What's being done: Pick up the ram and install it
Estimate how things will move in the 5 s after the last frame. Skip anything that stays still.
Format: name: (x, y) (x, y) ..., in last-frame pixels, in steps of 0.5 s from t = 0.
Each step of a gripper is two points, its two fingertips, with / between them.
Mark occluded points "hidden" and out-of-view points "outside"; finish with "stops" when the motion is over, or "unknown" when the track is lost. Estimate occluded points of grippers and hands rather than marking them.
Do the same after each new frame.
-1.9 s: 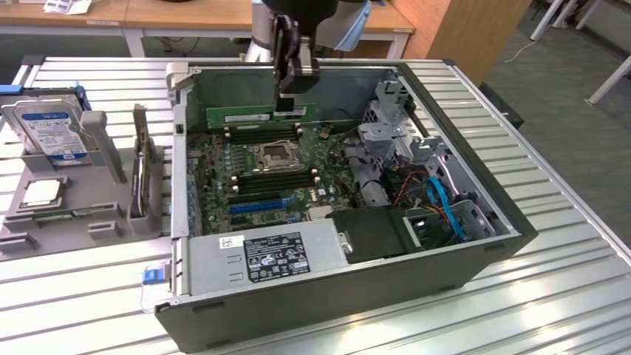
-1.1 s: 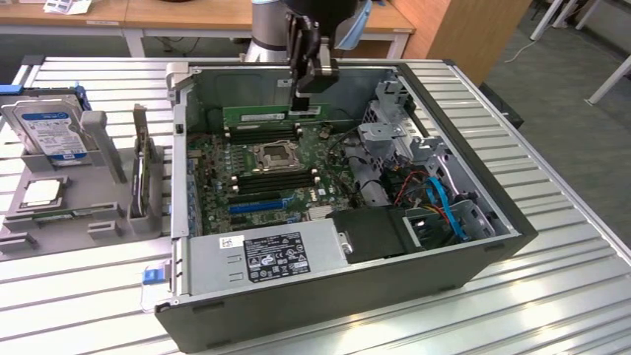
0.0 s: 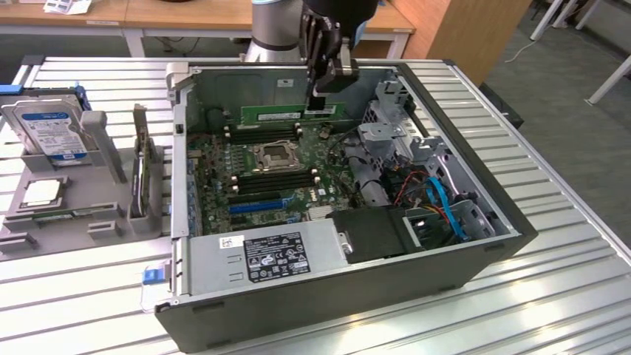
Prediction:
green RAM stick: (293, 114) (293, 116) (293, 119) (292, 124) (291, 129) (290, 134) stops
black robot gripper: (315, 110)/(315, 106) (315, 112)/(315, 108) (315, 114)/(315, 110) (314, 119)/(314, 115) (313, 124)/(313, 120) (313, 129)/(313, 125) stops

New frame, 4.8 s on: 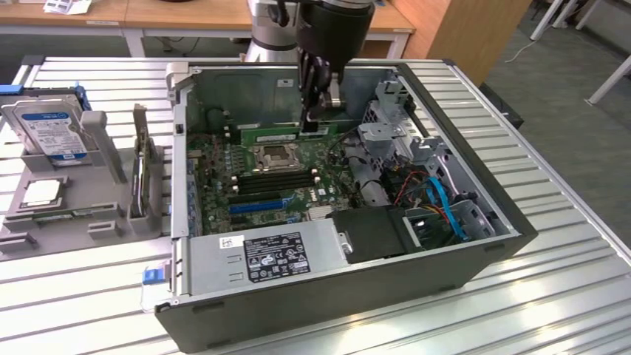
green RAM stick: (289, 136) (288, 133) (286, 130) (285, 126) (284, 123) (283, 122) (283, 120) (283, 123) (283, 126) (282, 128) (282, 131)
black robot gripper: (310, 132)/(310, 128) (308, 129)/(308, 125) (307, 126)/(307, 122) (305, 122)/(305, 118) (304, 119)/(304, 116) (303, 118)/(303, 114) (303, 116)/(303, 112) (302, 119)/(302, 115) (302, 122)/(302, 118) (301, 124)/(301, 120) (301, 127)/(301, 123)

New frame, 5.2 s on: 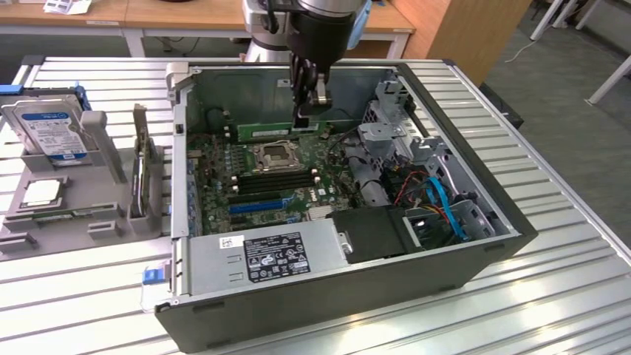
green RAM stick: (282, 132) (282, 132) (282, 132) (282, 132) (282, 135) (282, 138) (282, 142) (282, 145) (281, 148) (281, 151) (281, 154)
black robot gripper: (301, 128)/(301, 124) (301, 128)/(301, 124) (301, 128)/(301, 124) (301, 128)/(301, 124) (300, 131)/(300, 127) (300, 134)/(300, 130) (300, 138)/(300, 134) (299, 142)/(299, 138) (298, 145)/(298, 142) (298, 149)/(298, 145) (297, 152)/(297, 148)

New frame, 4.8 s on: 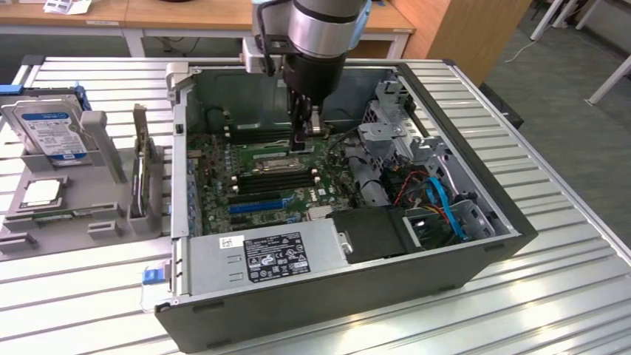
green RAM stick: (281, 153) (281, 155) (281, 157) (280, 160) (279, 162) (279, 165) (278, 168) stops
black robot gripper: (298, 151)/(298, 147) (297, 153)/(297, 149) (296, 155)/(296, 151) (296, 158)/(296, 154) (295, 161)/(295, 157) (295, 163)/(295, 159) (294, 166)/(294, 162) (293, 168)/(293, 164) stops

